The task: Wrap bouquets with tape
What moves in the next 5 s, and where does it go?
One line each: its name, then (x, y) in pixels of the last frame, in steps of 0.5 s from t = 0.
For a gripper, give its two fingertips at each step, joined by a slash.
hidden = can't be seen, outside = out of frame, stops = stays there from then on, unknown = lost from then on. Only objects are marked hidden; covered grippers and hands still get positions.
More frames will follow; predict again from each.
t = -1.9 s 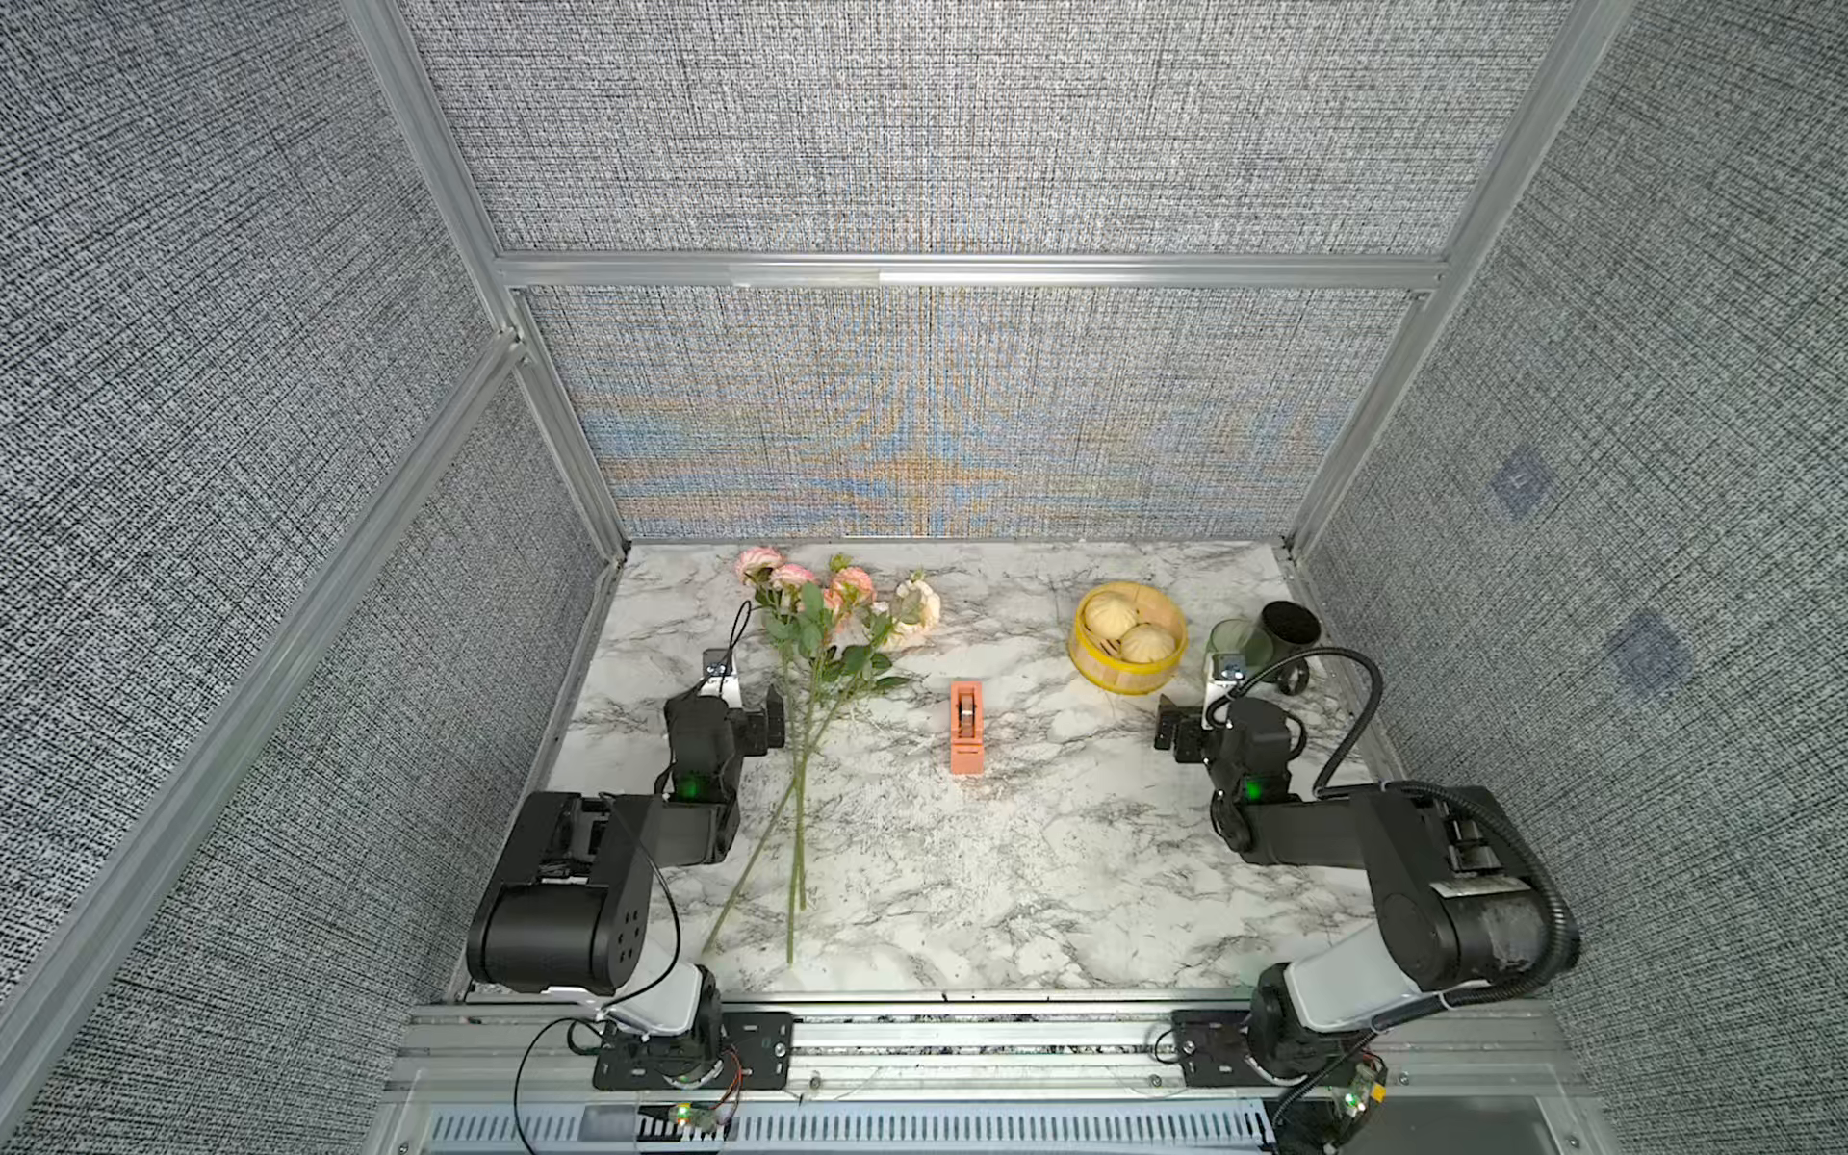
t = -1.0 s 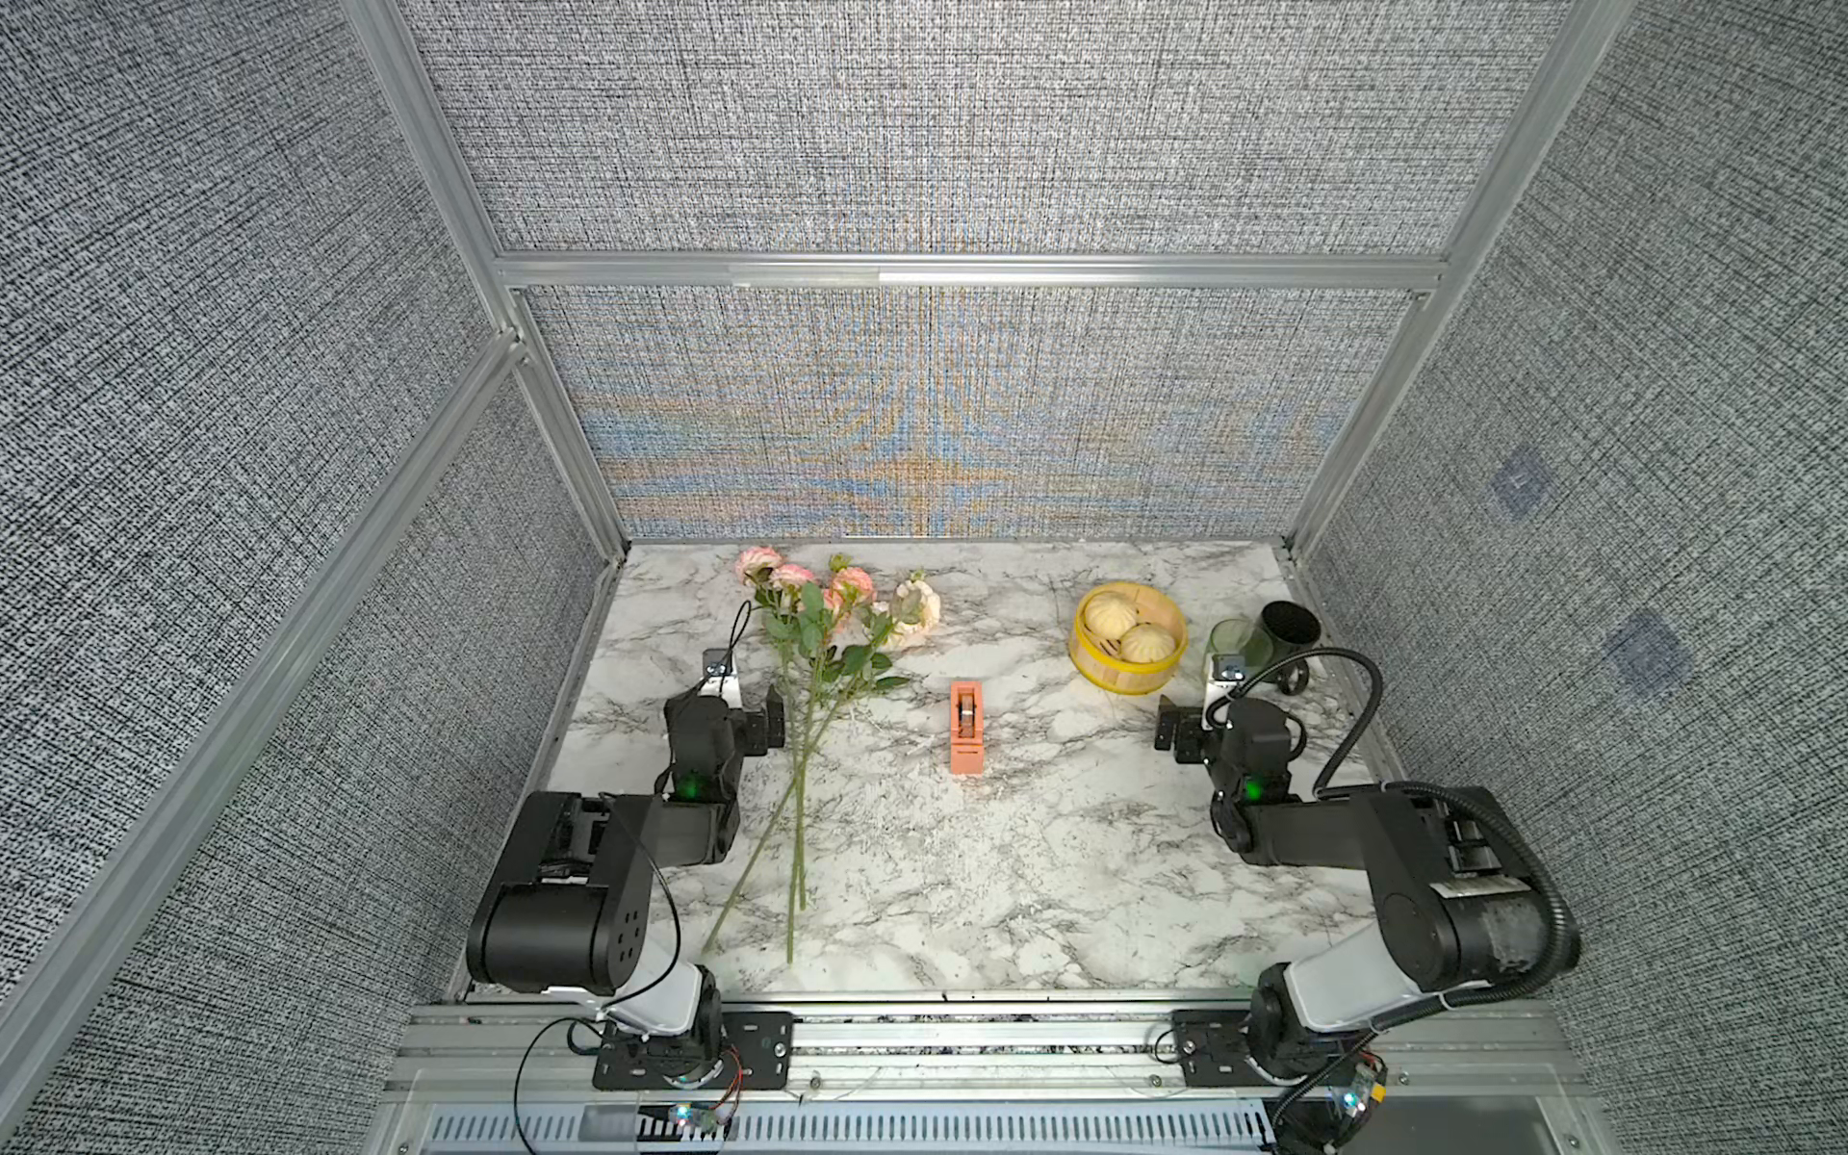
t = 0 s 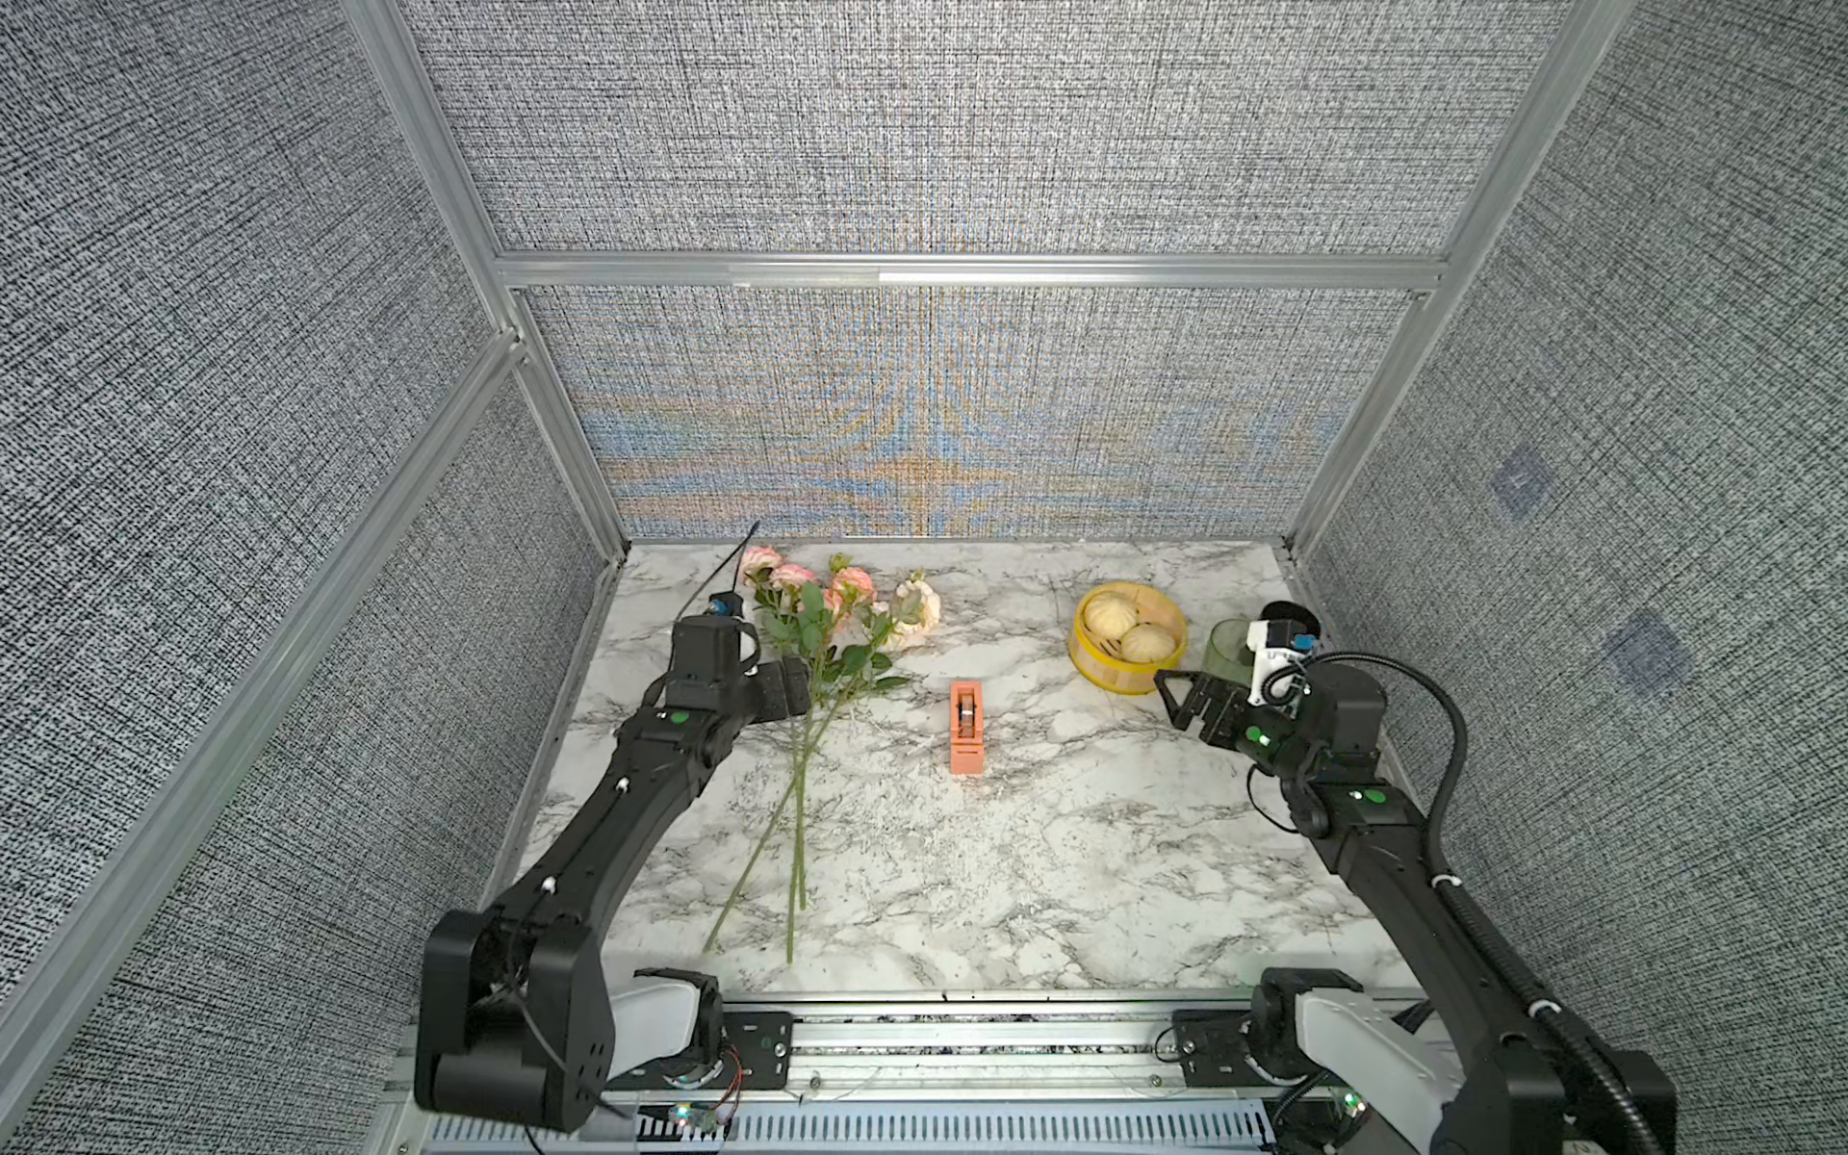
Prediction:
pink rose bouquet: (826, 658) (822, 649) (818, 640) (814, 635) (805, 627) (807, 640) (829, 661) (829, 659) (829, 658) (831, 658) (832, 692)
robot's left gripper: (739, 683)/(803, 673) (777, 729)/(830, 729) (791, 742)/(821, 742) (815, 720)/(819, 719) (810, 680)/(813, 679) (822, 699)/(825, 698) (833, 717)/(856, 699) (723, 709)/(775, 676) (704, 748)/(764, 717) stops
robot's right gripper: (1158, 675)/(1210, 690) (1156, 691)/(1208, 706) (1158, 698)/(1212, 717) (1157, 698)/(1210, 718) (1114, 693)/(1156, 702) (946, 758)/(988, 722) (953, 771)/(1005, 735) (847, 774)/(904, 735) (824, 764)/(883, 730) (845, 753)/(890, 731) (875, 779)/(882, 771)

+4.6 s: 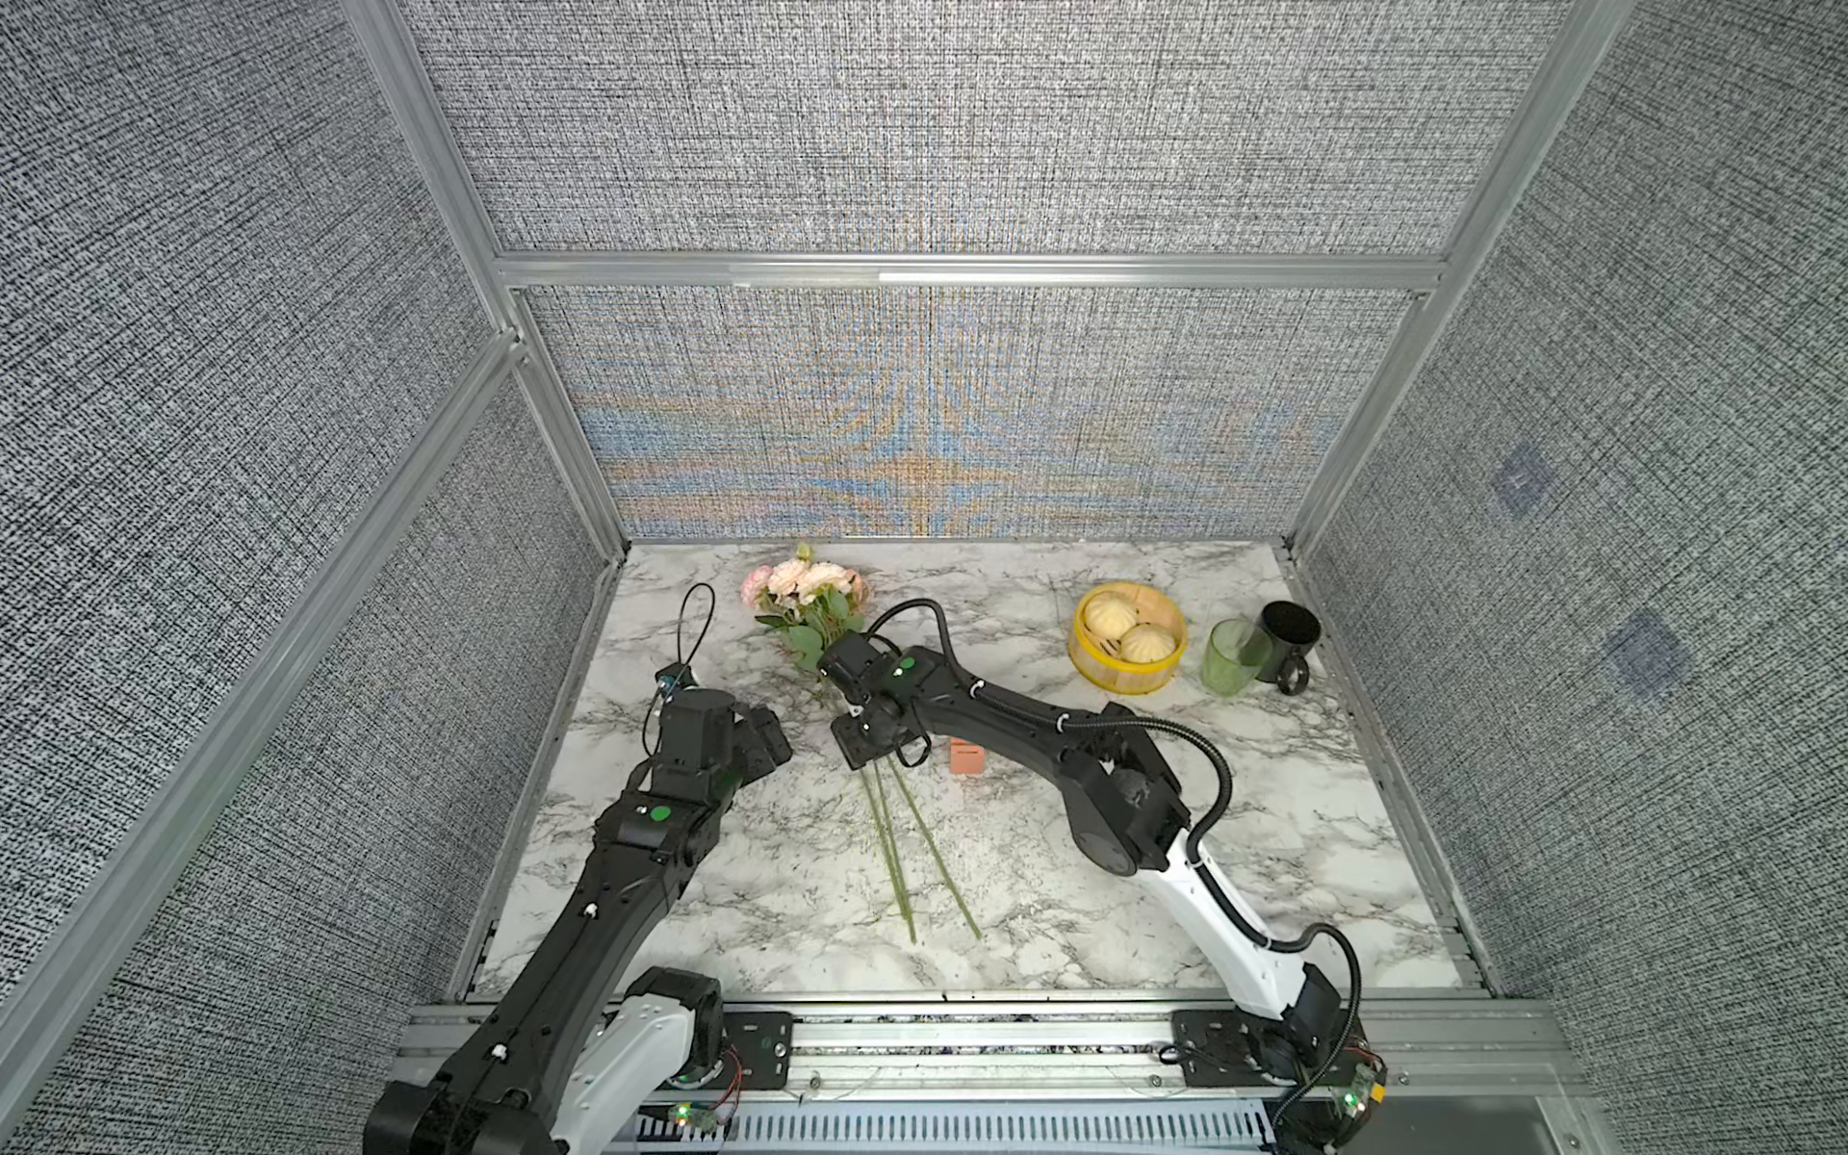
pink rose bouquet: (832, 658) (832, 700) (832, 743) (832, 759) (828, 758) (822, 788) (815, 841) (811, 872) stops
robot's left gripper: (710, 748)/(770, 718) (703, 743)/(765, 713) (690, 731)/(751, 699) (681, 731)/(745, 700) (678, 733)/(743, 704) (672, 734)/(738, 704) stops
robot's right gripper: (849, 752)/(881, 736) (892, 792)/(898, 783) (942, 822)/(943, 798) (887, 806)/(892, 746) (892, 802)/(901, 765) (912, 819)/(912, 813) (916, 813)/(914, 758) (924, 917)/(911, 835) (908, 896)/(900, 813) (923, 938)/(911, 854) (911, 857)/(902, 780)

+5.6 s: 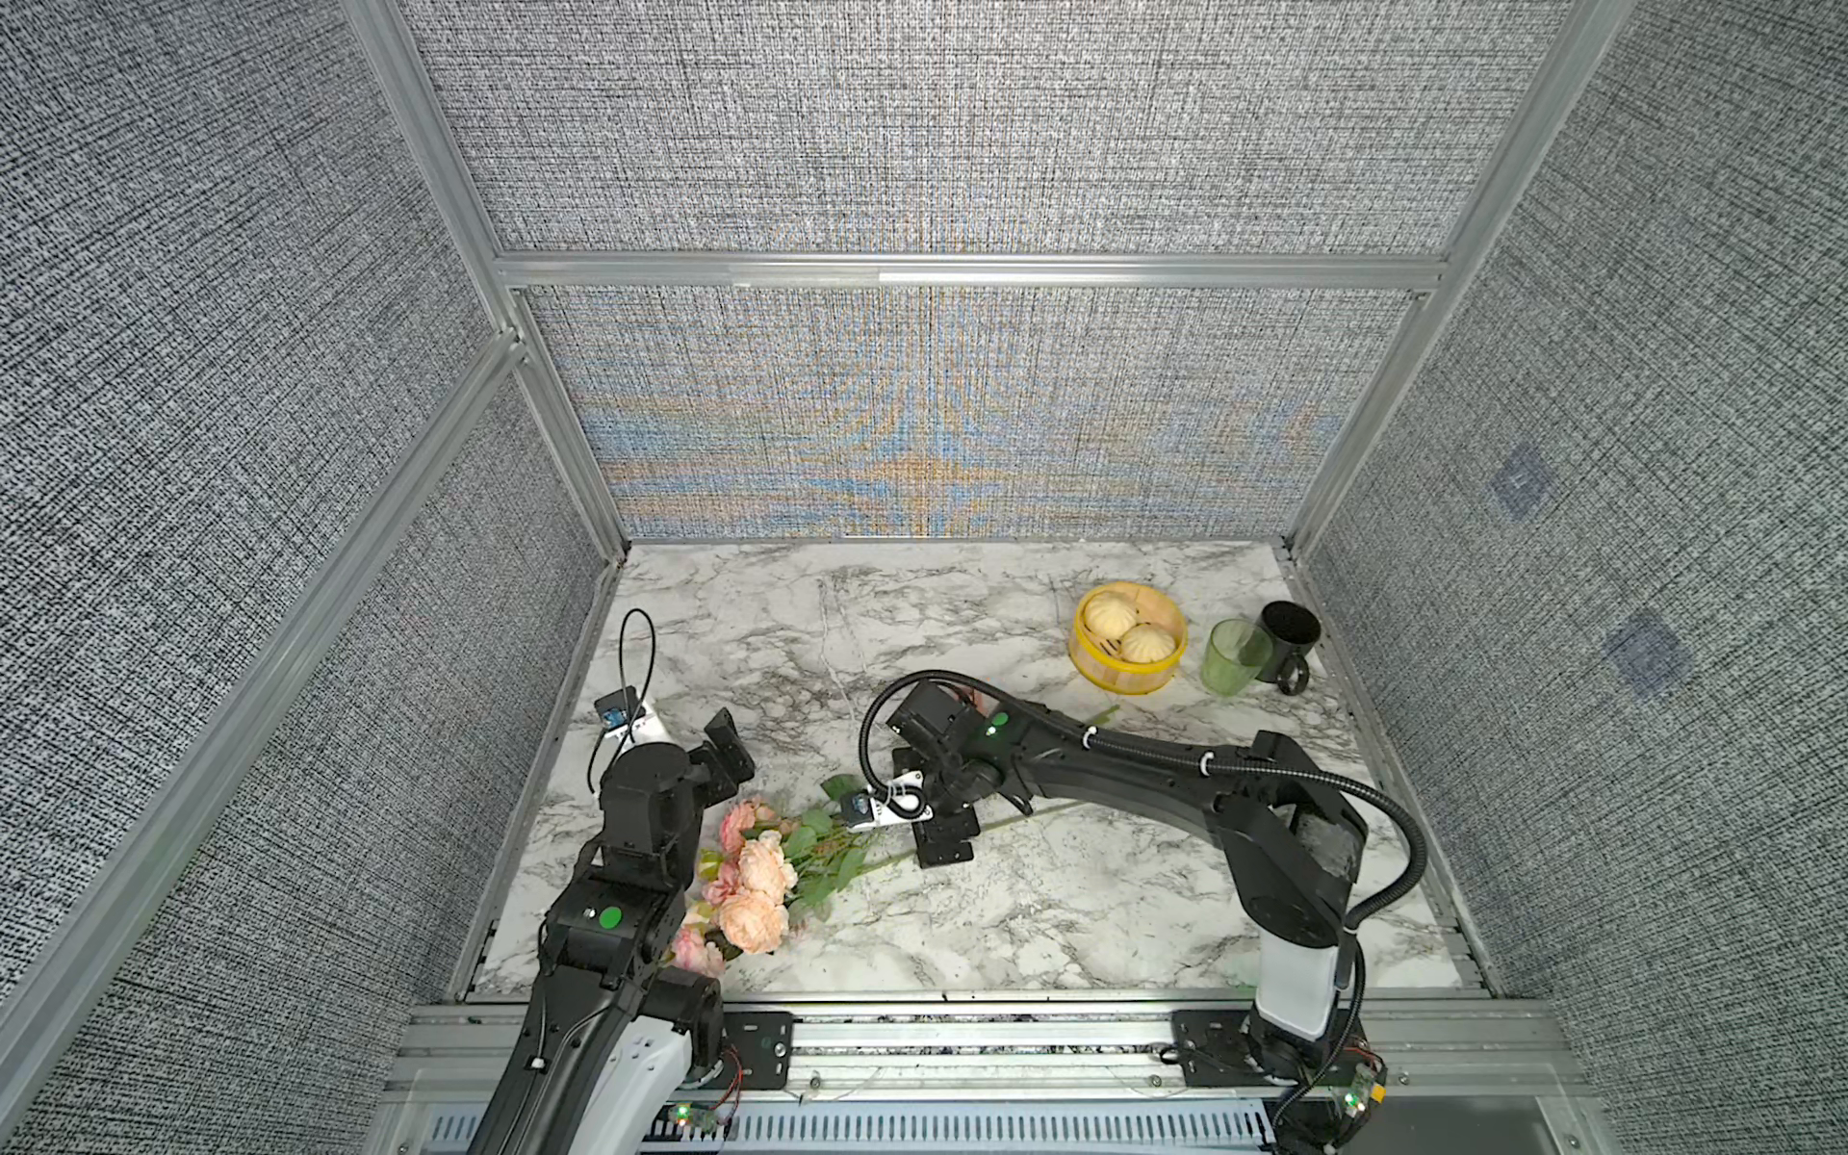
robot's left gripper: (652, 745)/(723, 714) (652, 749)/(723, 718) (653, 750)/(723, 719) (660, 739)/(730, 709) (669, 729)/(745, 699) (801, 692)/(848, 681) (926, 696)/(952, 688) (941, 708)/(959, 702) stops
robot's right gripper: (918, 859)/(900, 788) (917, 857)/(904, 786) (914, 821)/(914, 813) (918, 835)/(917, 823) (922, 844)/(918, 788) (957, 737)/(987, 728) (953, 731)/(974, 731) stops

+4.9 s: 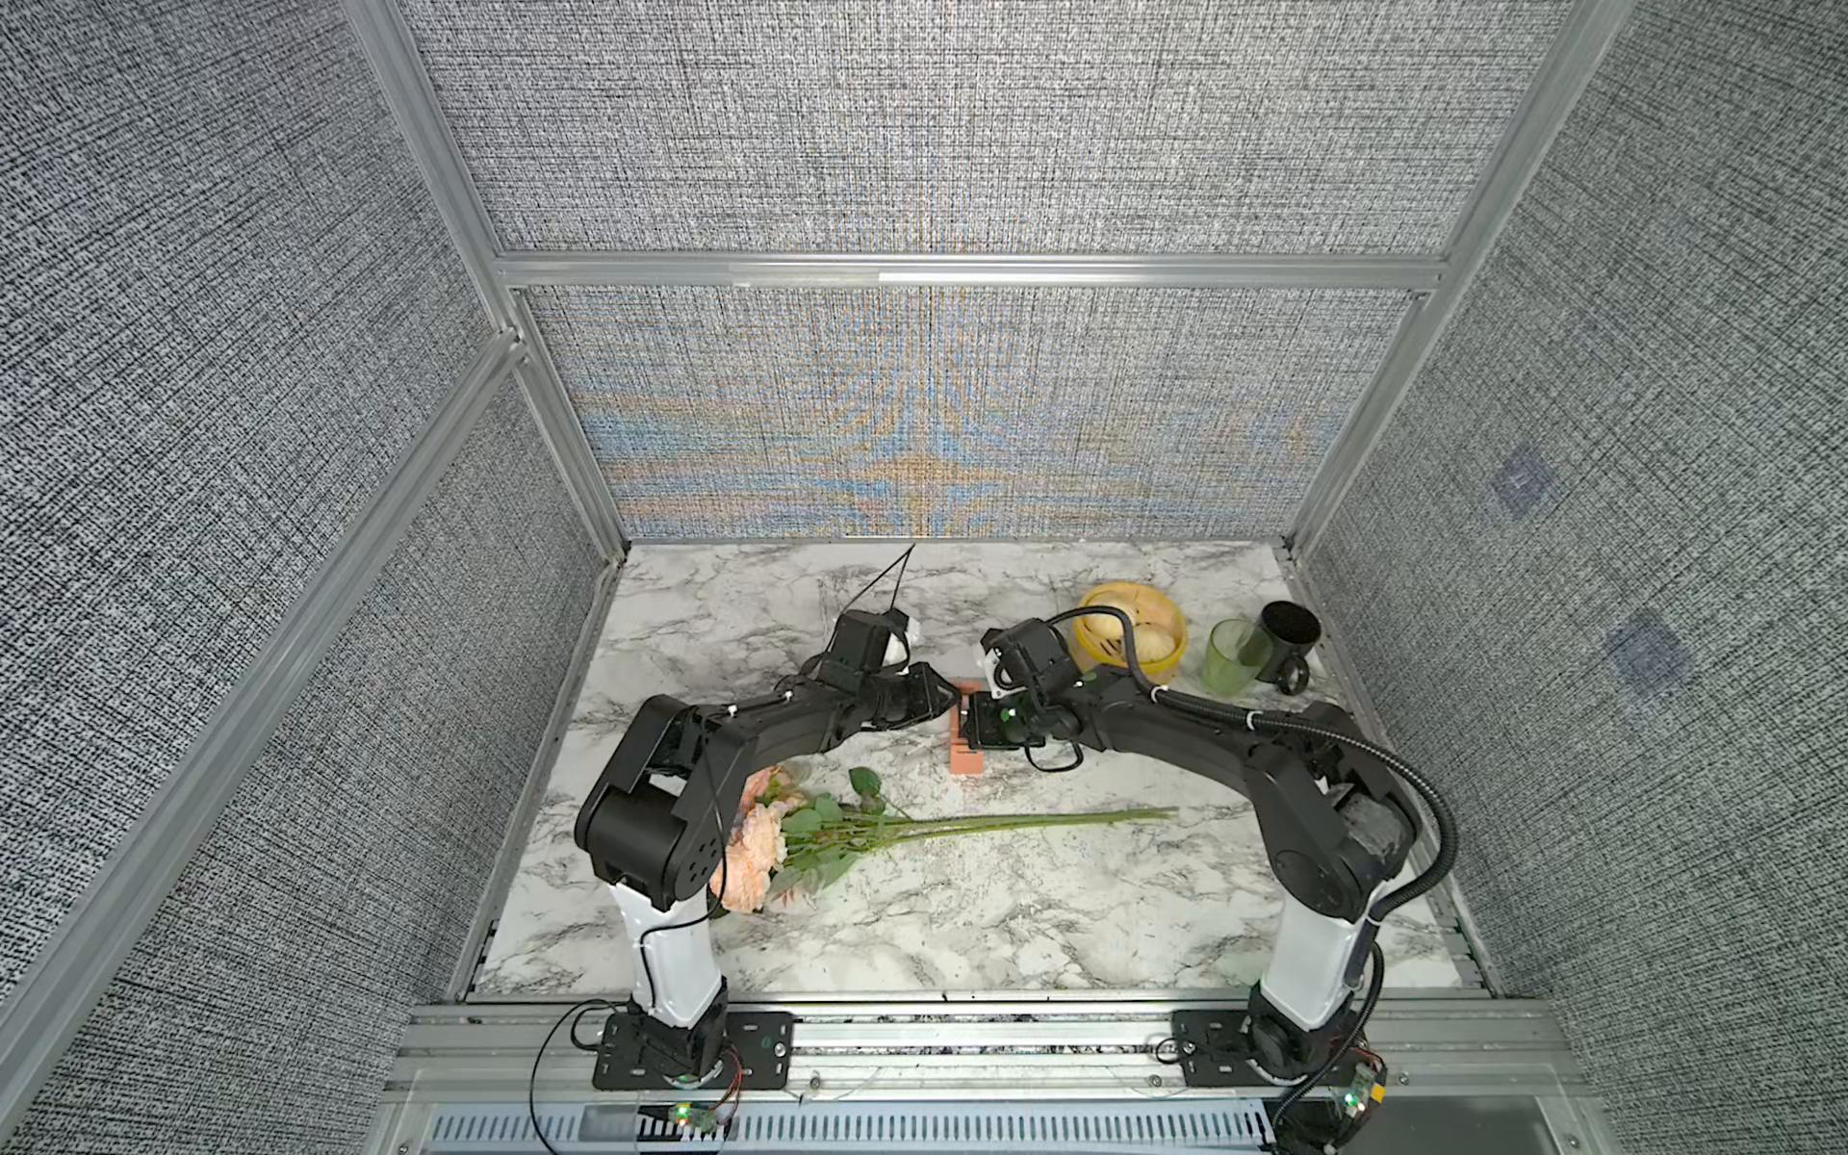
robot's left gripper: (948, 700)/(960, 695) (940, 706)/(954, 703) (940, 719)/(953, 715) (942, 717)/(956, 713) (942, 708)/(955, 704) (938, 705)/(953, 700) (931, 718)/(947, 714) (930, 719)/(946, 715) (897, 688)/(951, 715) (866, 698)/(917, 748) (866, 705)/(916, 752)
robot's right gripper: (963, 731)/(965, 731) (963, 731)/(964, 731) (960, 732)/(961, 732) (961, 732)/(962, 732) (964, 730)/(964, 730) (960, 753)/(961, 753) (968, 781)/(969, 781) (967, 775)/(967, 775) (968, 760)/(968, 760) (970, 771)/(984, 772) (950, 787)/(976, 786)

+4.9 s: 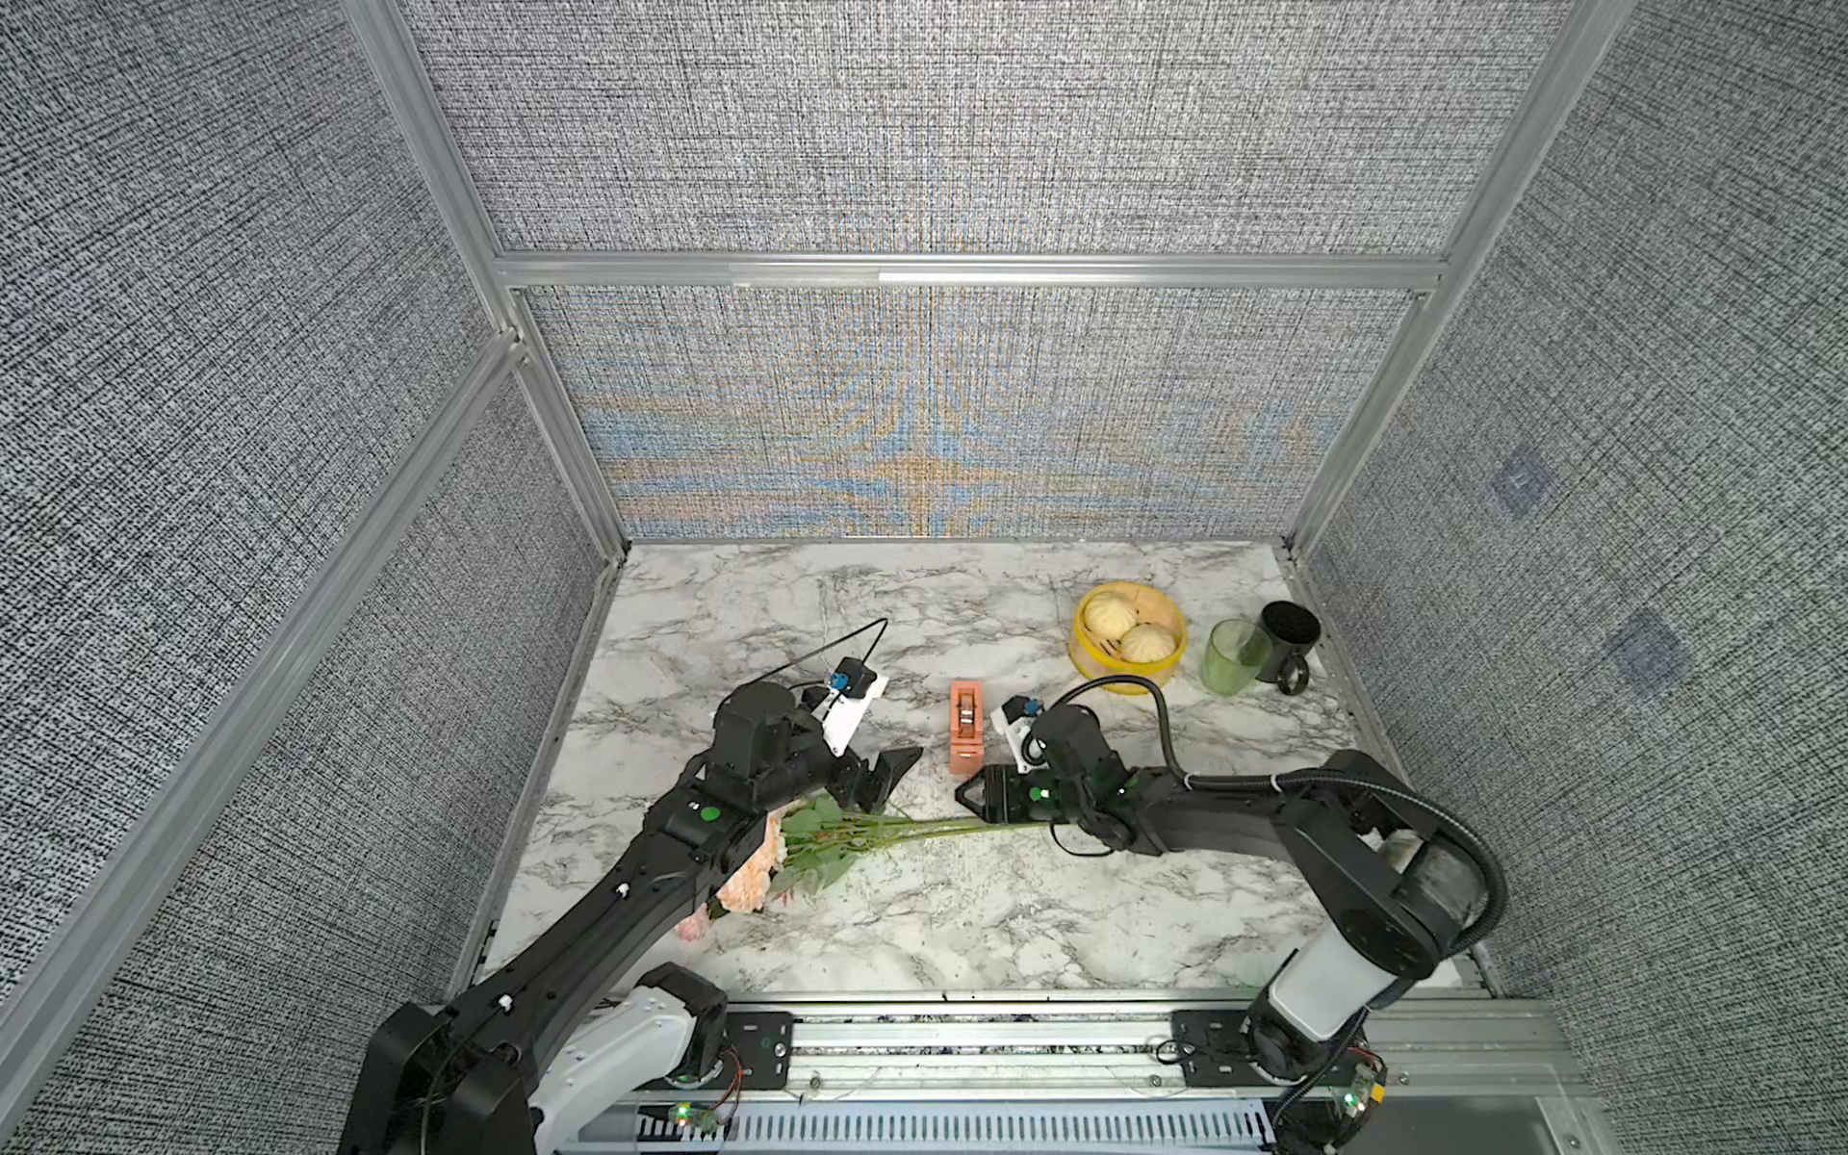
pink rose bouquet: (811, 840) (811, 840) (811, 840) (811, 840) (811, 840) (811, 840) (811, 837) (811, 833) (812, 819) (814, 798) (814, 796)
robot's left gripper: (868, 702)/(918, 750) (864, 706)/(914, 752) (864, 706)/(915, 751) (873, 719)/(916, 773) (893, 755)/(919, 829) (911, 768)/(927, 846) (907, 799)/(913, 873) (896, 796)/(895, 856) (886, 802)/(883, 837) (885, 803)/(884, 805) (880, 794)/(881, 799)
robot's right gripper: (956, 794)/(982, 793) (948, 773)/(973, 771) (943, 773)/(962, 772) (952, 763)/(953, 763) (947, 734)/(947, 734) (949, 733)/(950, 733) (955, 737)/(955, 737) (957, 738)/(957, 738) (967, 745)/(967, 745) stops

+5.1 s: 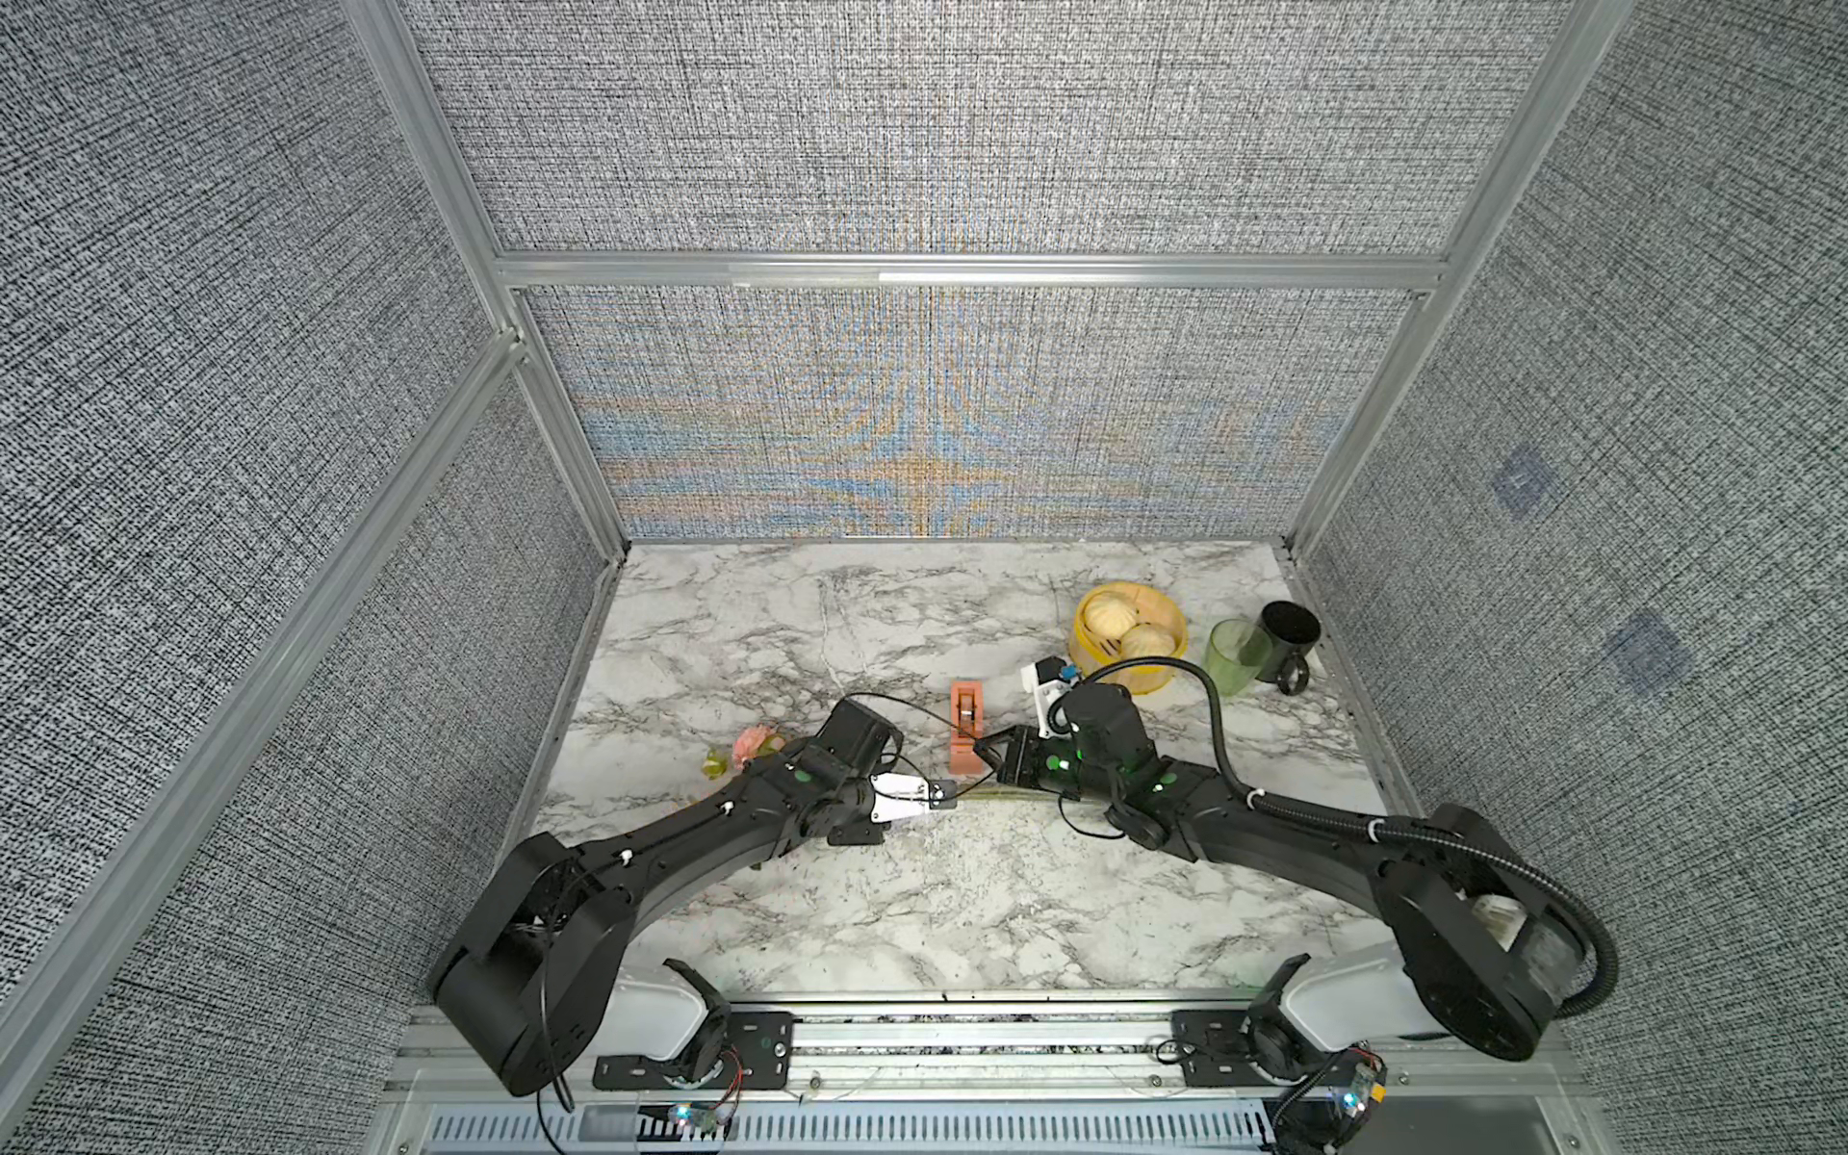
robot's left gripper: (884, 786)/(884, 810) (890, 767)/(890, 814) (904, 740)/(905, 814) (897, 759)/(897, 829) (902, 767)/(902, 813) (904, 783)/(903, 787) (902, 782)/(902, 786) (900, 788)/(900, 801) (905, 754)/(904, 807) stops

